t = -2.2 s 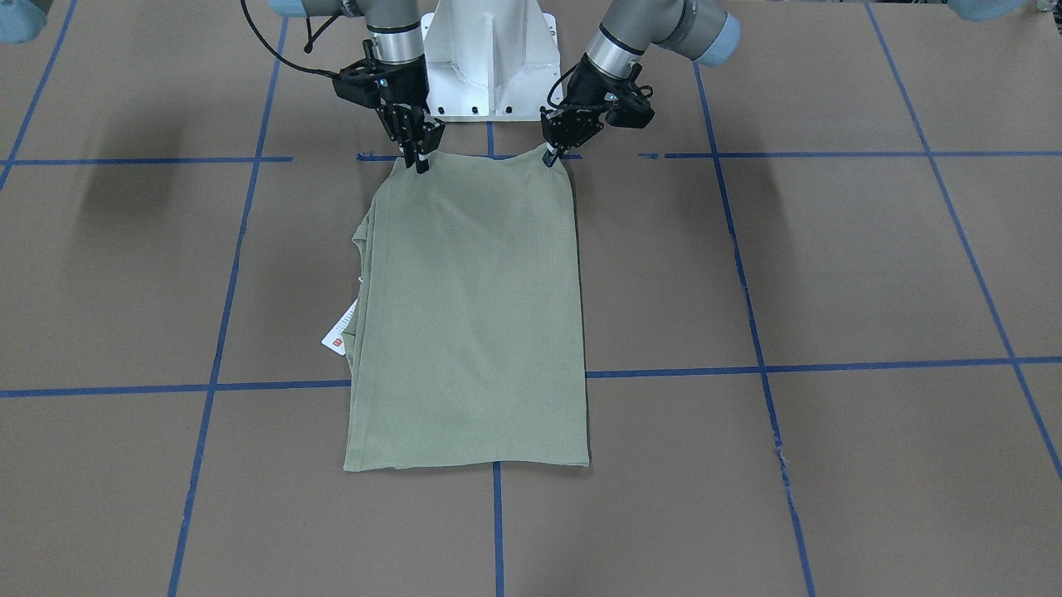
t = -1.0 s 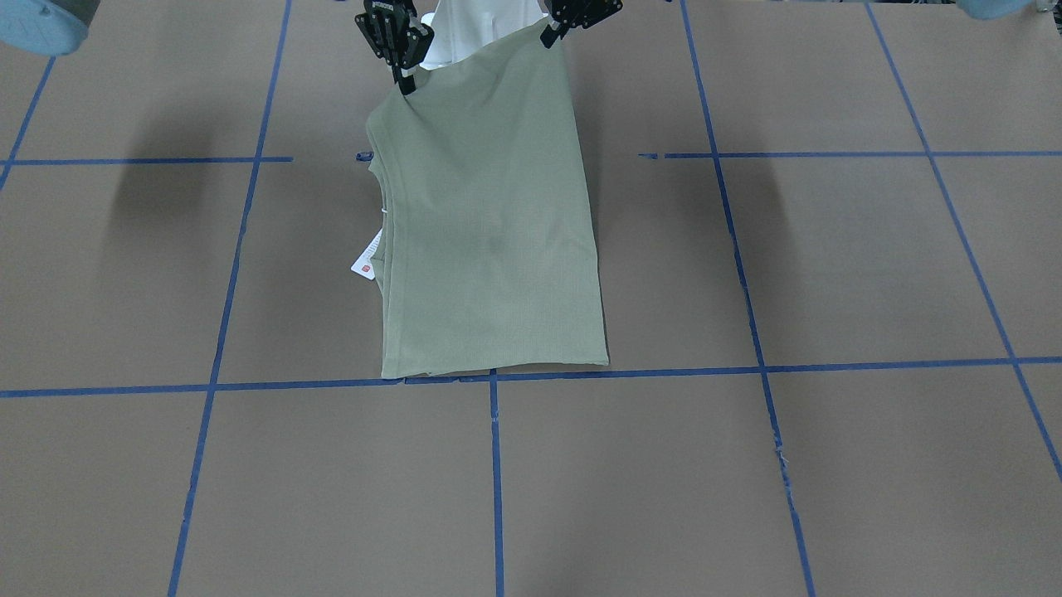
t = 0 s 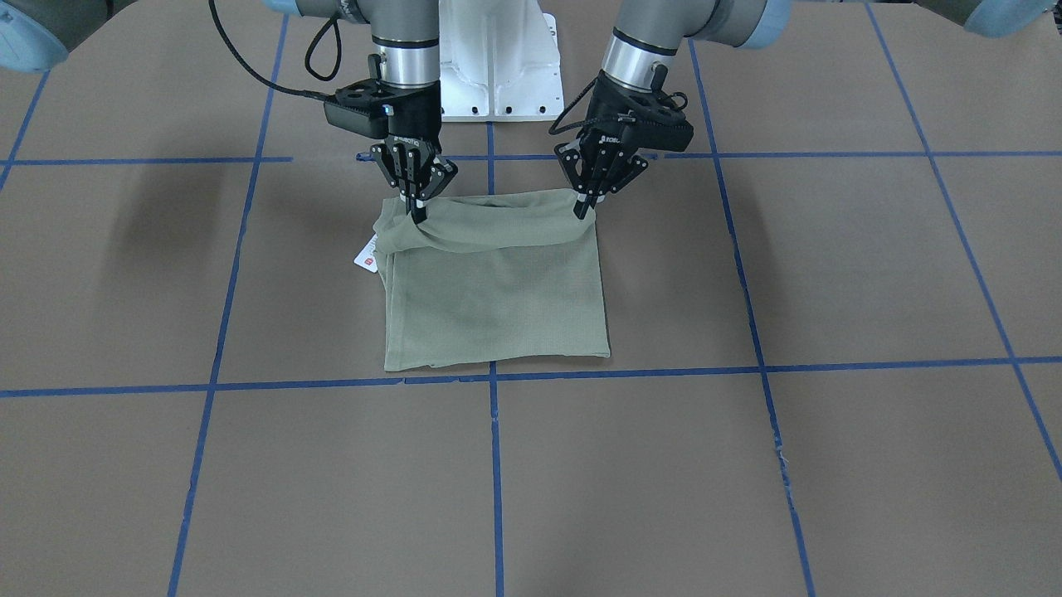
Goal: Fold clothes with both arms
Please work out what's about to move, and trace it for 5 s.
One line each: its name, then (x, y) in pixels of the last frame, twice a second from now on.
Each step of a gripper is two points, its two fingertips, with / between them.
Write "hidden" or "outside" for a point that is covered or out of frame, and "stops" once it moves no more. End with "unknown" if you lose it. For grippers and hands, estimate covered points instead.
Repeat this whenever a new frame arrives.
olive green garment with white tag: (494, 282) (494, 286) (494, 287) (494, 288) (493, 290) (481, 302) (468, 315) (458, 325) stops
robot's left gripper: (583, 218)/(581, 218) (592, 273)/(590, 273) (594, 300)/(592, 300) (587, 300)/(584, 300) (632, 294)/(583, 284) (645, 290)/(586, 277) (644, 289)/(585, 278) (643, 288)/(584, 277) (632, 283)/(574, 273) (601, 286)/(545, 276) (600, 284)/(546, 269)
robot's right gripper: (418, 223)/(416, 222) (425, 274)/(423, 273) (427, 299)/(425, 298) (430, 305)/(424, 302) (464, 277)/(418, 265) (472, 267)/(418, 255) (437, 323)/(382, 306) (379, 398)/(320, 374) (407, 405)/(344, 389) (426, 380)/(361, 370) (424, 382)/(380, 367)

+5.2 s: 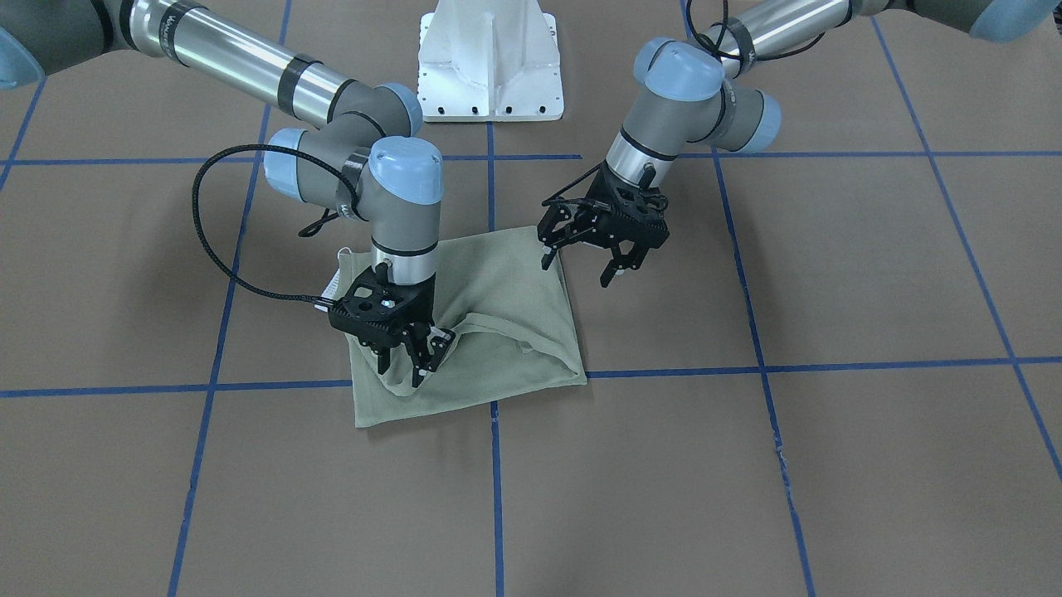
robot's left gripper: (600, 284)/(546, 268) (601, 284)/(547, 268) (601, 284)/(547, 268) (601, 284)/(547, 267) (601, 284)/(548, 268) (604, 290)/(550, 277) (588, 311)/(531, 305) (596, 342)/(539, 341) (649, 399)/(591, 404) (661, 407)/(600, 409) (713, 303)/(641, 295)
robot's right gripper: (419, 384)/(384, 371) (419, 389)/(394, 379) (414, 381)/(413, 381) (400, 389)/(399, 389) (373, 397)/(371, 396) (405, 396)/(362, 382) (390, 364)/(320, 355) (385, 358)/(314, 352) (388, 354)/(318, 348) (389, 351)/(320, 346) (325, 357)/(250, 363)

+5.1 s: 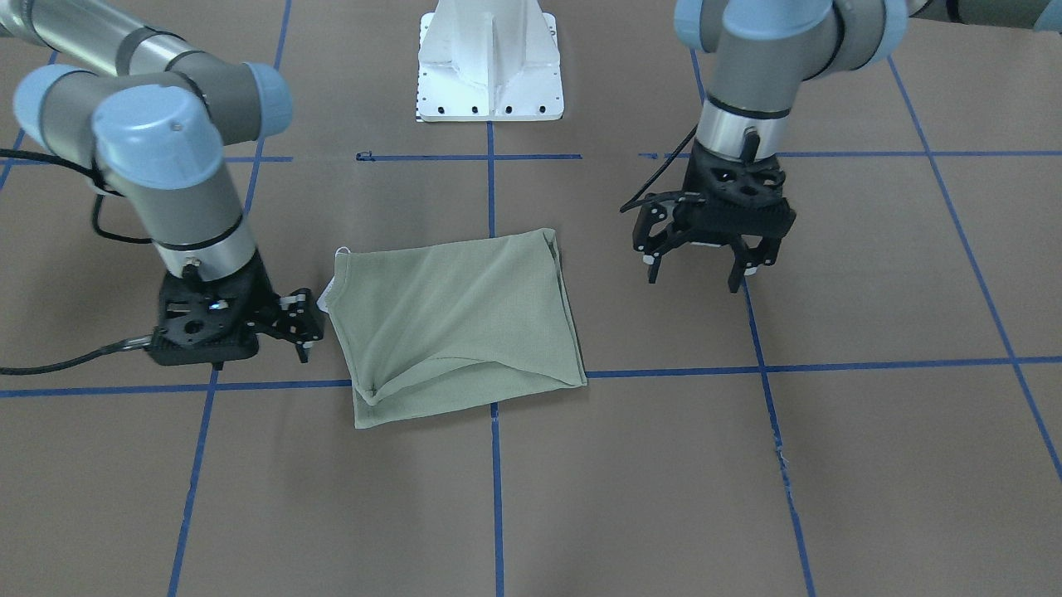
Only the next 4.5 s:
robot's left gripper: (731, 291)/(657, 281) (957, 285)/(867, 264) outside outside outside outside outside stops
robot's right gripper: (303, 357)/(225, 364) (63, 325)/outside outside outside outside outside outside outside stops

